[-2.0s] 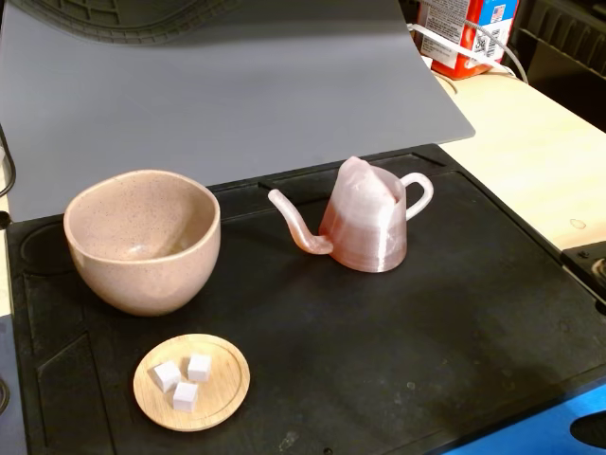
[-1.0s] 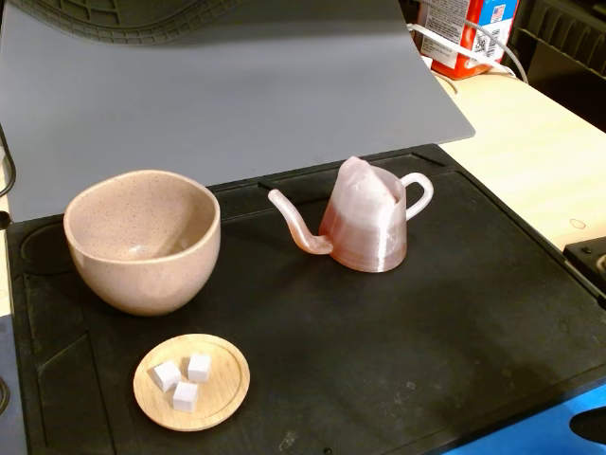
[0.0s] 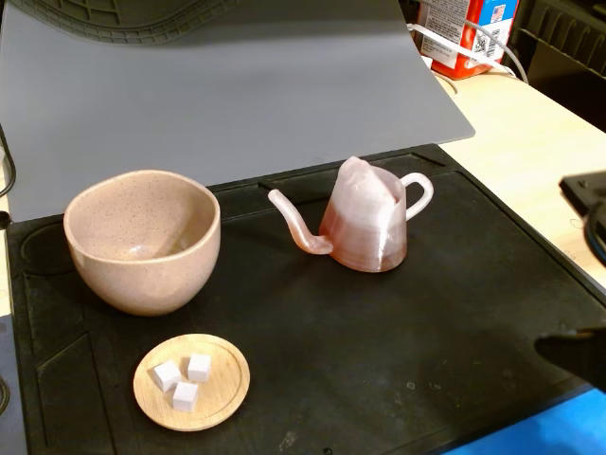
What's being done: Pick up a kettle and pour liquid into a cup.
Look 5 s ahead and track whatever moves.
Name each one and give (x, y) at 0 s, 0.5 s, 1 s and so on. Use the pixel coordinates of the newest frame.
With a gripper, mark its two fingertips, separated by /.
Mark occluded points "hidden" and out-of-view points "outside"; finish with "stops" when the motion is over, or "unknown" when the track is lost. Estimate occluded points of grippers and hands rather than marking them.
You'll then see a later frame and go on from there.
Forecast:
gripper: (573, 354)/(573, 354) (532, 247)/(531, 247) (495, 213)/(494, 213) (459, 203)/(446, 209) (431, 187)/(402, 198) (422, 187)/(394, 199) (412, 175)/(384, 187) (412, 170)/(385, 185) (413, 171)/(386, 186) (409, 157)/(383, 176) (411, 158)/(408, 161)

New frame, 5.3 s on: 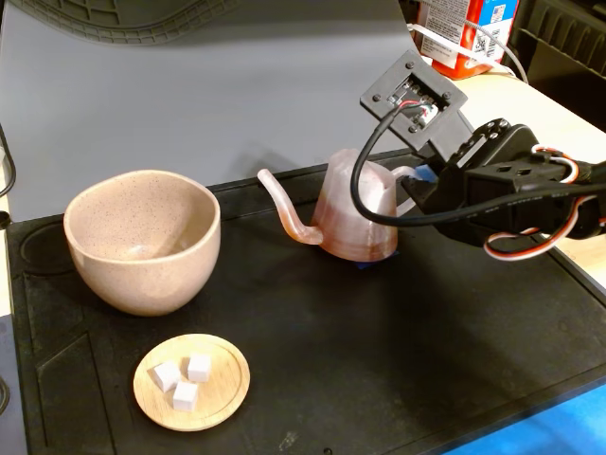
pink translucent kettle: (351, 208) (342, 175) (320, 115) (308, 105) (302, 115) (291, 121) (280, 125) (274, 118) (285, 110) (338, 142) (345, 192)
gripper: (411, 159)/(407, 162) (412, 131)/(408, 133) (379, 73)/(375, 76) (375, 47)/(371, 50) (352, 34)/(348, 38) (342, 31)/(341, 36) (301, 25)/(300, 30) (301, 25)/(300, 30) (334, 23)/(330, 27) (395, 106)/(392, 109) (401, 144)/(399, 146)

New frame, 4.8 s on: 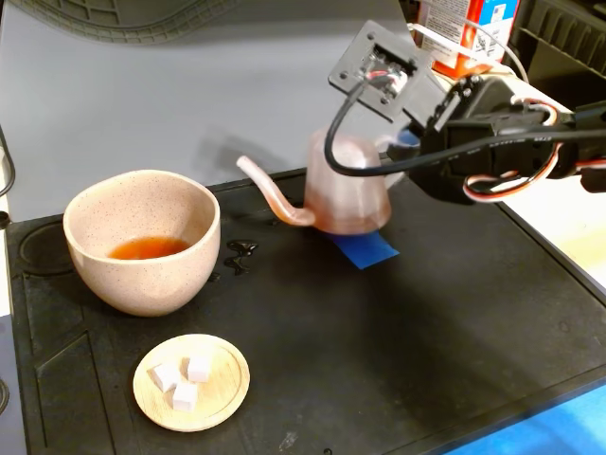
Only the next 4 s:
pink translucent kettle: (343, 184) (349, 200) stops
gripper: (395, 132)/(392, 135) (408, 157)/(406, 159) (409, 154)/(407, 157) (405, 157)/(385, 184) (426, 196)/(407, 224) (503, 155)/(503, 155) (555, 192)/(554, 192) outside unknown

